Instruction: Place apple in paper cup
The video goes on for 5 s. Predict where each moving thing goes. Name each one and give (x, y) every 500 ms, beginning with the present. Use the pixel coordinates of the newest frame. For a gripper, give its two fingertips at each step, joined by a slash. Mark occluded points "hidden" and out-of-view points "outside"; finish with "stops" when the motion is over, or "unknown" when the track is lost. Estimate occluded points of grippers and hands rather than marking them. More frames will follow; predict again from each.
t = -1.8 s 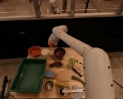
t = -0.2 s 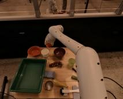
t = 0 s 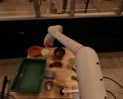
red apple: (48, 45) (47, 46) (46, 48) (45, 48) (45, 48) (45, 49) (45, 51) (45, 52) stops
robot's right gripper: (46, 46)/(45, 46) (44, 48)/(44, 47) (44, 49)/(43, 49) (43, 49)/(42, 49) (44, 49)/(41, 49) (47, 49)/(38, 49) (48, 49)/(36, 49) (48, 49)/(36, 49) stops

